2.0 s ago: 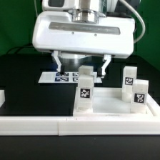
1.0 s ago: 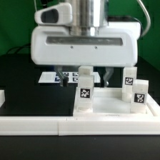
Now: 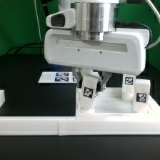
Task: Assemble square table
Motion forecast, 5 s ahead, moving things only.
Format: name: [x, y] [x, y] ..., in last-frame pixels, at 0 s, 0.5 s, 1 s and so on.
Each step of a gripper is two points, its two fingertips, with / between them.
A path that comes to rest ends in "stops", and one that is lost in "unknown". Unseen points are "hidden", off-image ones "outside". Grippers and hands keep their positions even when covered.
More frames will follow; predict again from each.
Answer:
gripper: [84, 89]/[97, 91] [82, 91]/[93, 94] [84, 92]/[88, 94] [88, 91]/[92, 95] [82, 90]/[104, 95] [80, 90]/[112, 90] [84, 90]/[103, 91] [87, 90]/[96, 93] [90, 91]/[92, 94] [79, 90]/[102, 94] [76, 91]/[107, 93]

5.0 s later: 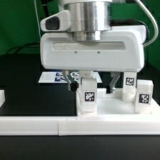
gripper: [76, 91]/[107, 93] [84, 92]/[104, 93] [85, 90]/[96, 93] [92, 92]/[92, 96] [83, 91]/[98, 98] [77, 92]/[105, 96] [81, 94]/[108, 96] [83, 93]/[95, 96] [94, 90]/[92, 95] [95, 88]/[93, 98] [88, 90]/[104, 99]

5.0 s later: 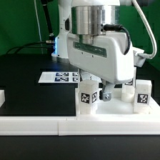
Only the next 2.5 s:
gripper: [88, 90]/[104, 99] [78, 91]/[105, 97] [85, 93]/[95, 96] [88, 92]/[91, 96] [92, 92]/[85, 96] [100, 87]/[88, 96]

